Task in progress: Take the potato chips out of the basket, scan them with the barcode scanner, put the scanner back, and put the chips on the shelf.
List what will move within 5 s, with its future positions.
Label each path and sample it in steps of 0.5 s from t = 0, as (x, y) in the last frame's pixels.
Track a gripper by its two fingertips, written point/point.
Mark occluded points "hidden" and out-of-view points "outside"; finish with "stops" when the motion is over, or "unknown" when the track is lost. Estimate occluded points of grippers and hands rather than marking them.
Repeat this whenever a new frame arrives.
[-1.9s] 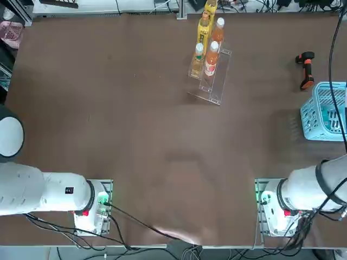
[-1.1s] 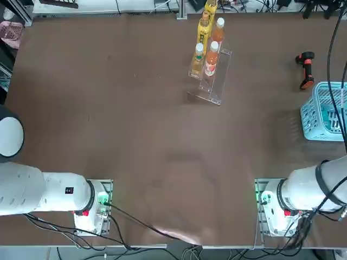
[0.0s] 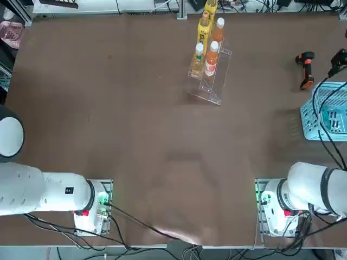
right gripper: outside outside (327, 98)/(344, 99) (326, 105)/(343, 105) (326, 109)/(342, 110) (325, 112)/(341, 113) (324, 115)/(340, 116) (324, 118)/(339, 119) (323, 119)/(337, 120) (323, 120)/(336, 122) (323, 121)/(335, 123)

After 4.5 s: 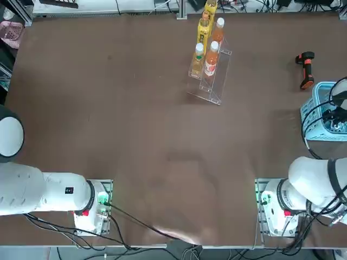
teal potato chip packet: (326, 118) (326, 118) (326, 118) (327, 118) (328, 118) (329, 119) (330, 118) (332, 117) (336, 113) (341, 99) (338, 76)
right gripper: (323, 120)/(336, 122) (323, 121)/(335, 123) (323, 122)/(334, 125) (324, 122)/(334, 125) (325, 122)/(333, 125) (326, 121)/(332, 123) (326, 121)/(332, 122) (328, 119)/(334, 121) (330, 119)/(337, 120) (335, 108)/(342, 109) (334, 84)/(340, 84)

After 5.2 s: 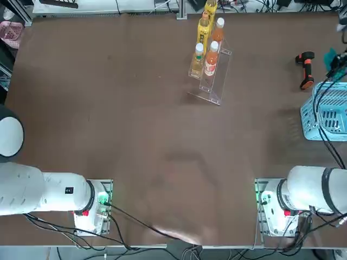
teal potato chip packet: (333, 64) (304, 63) (276, 64) (252, 70) (235, 72) (231, 73) (231, 73) (246, 69) (256, 70) (259, 73) (260, 75)
right gripper: (329, 71)/(336, 71) (300, 69)/(306, 69) (271, 69)/(277, 68) (248, 73)/(255, 73) (231, 76)/(238, 76) (227, 77)/(233, 77) (228, 76)/(234, 77) (242, 74)/(248, 73) (252, 75)/(259, 75) (255, 77)/(262, 76) (256, 80)/(263, 79)

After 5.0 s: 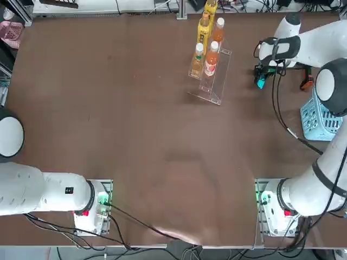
black and orange barcode scanner: (306, 70) (306, 70) (306, 70) (306, 70) (306, 70) (306, 70) (306, 70) (306, 70) (304, 68) (299, 63) (295, 59)
right gripper: (256, 80)/(263, 79) (253, 81)/(266, 81) (268, 73)/(281, 74) (283, 65)/(295, 67) (296, 64)/(308, 66) (302, 68)/(316, 69) (303, 71)/(316, 71) (300, 73)/(313, 73) (300, 73)/(307, 73) (295, 68)/(302, 68) (290, 62)/(297, 62)

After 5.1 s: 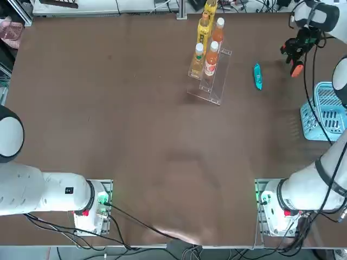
black and orange barcode scanner: (293, 57) (272, 67) (261, 77) (257, 77) (257, 77) (256, 78) (264, 70) (281, 55) (312, 50) (327, 58) (324, 65)
right gripper: (288, 61)/(296, 61) (267, 70)/(275, 70) (258, 80)/(266, 80) (253, 80)/(261, 80) (253, 80)/(261, 80) (252, 81)/(260, 81) (260, 73)/(268, 73) (276, 58)/(284, 58) (308, 55)/(316, 55) (322, 65)/(330, 64) (318, 72)/(327, 71)

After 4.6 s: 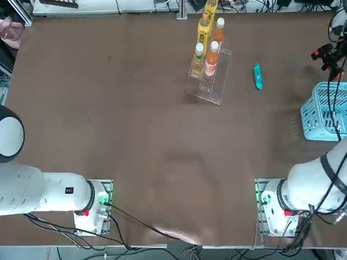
black and orange barcode scanner: (329, 61) (322, 66) (319, 68) (317, 70) stops
right gripper: (324, 68)/(332, 68) (317, 73)/(325, 72) (314, 74)/(322, 74) (313, 76)/(320, 76) (312, 77)/(322, 77) (311, 77)/(322, 77) (311, 70)/(322, 69) (310, 61)/(322, 59) (309, 52)/(321, 48) (298, 47)/(312, 43) (272, 50)/(286, 49)

